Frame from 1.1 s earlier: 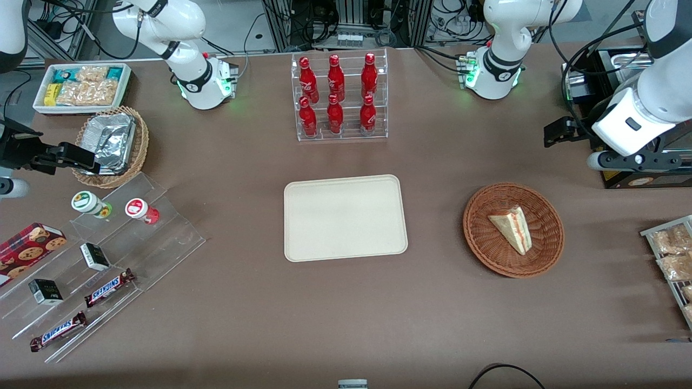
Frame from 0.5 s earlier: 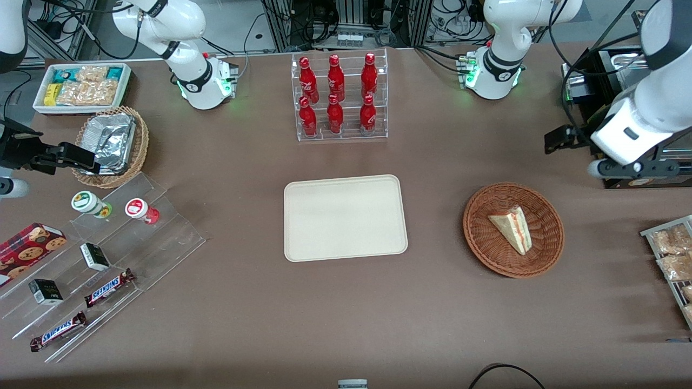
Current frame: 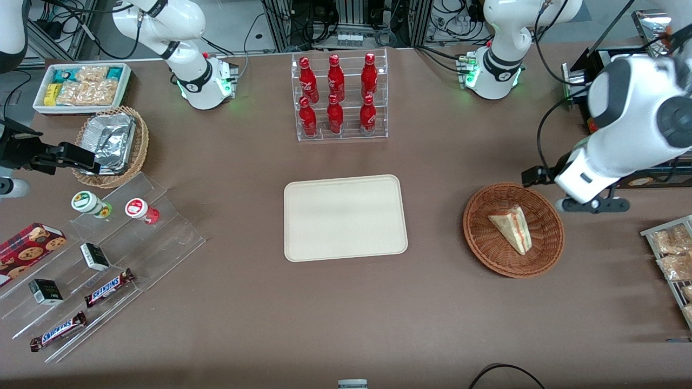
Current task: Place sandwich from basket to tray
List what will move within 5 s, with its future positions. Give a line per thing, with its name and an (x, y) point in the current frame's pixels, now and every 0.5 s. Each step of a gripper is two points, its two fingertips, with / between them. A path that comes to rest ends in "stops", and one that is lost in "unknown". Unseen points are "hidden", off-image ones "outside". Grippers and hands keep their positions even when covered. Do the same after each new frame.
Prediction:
wedge sandwich: (514, 229) (514, 229) (514, 229) (514, 229) (514, 229) (513, 229) (509, 223) (449, 218) (395, 213) (359, 212) (351, 217)
gripper: (527, 184)/(564, 183) (513, 206)/(546, 205) (513, 225)/(539, 208) (509, 227)/(532, 209) (504, 227)/(525, 209) (511, 221)/(518, 215) (510, 211)/(515, 209) (451, 203)/(456, 202) (394, 197)/(399, 196) (357, 197)/(362, 196) (350, 202)/(354, 201)

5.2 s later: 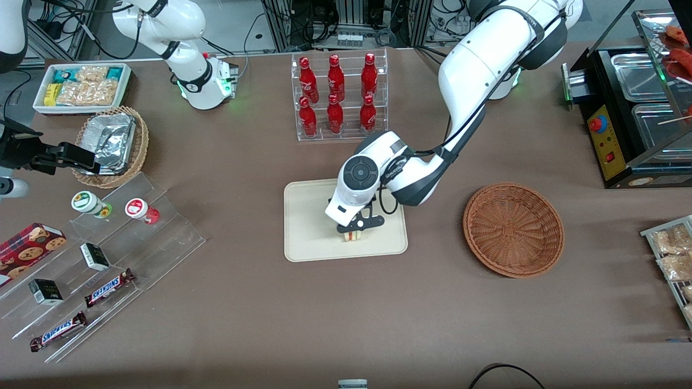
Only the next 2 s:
gripper: (350, 206)/(355, 205) (349, 210)/(357, 208) (336, 216)/(364, 209) (378, 224)/(410, 217) (425, 227)/(459, 222)

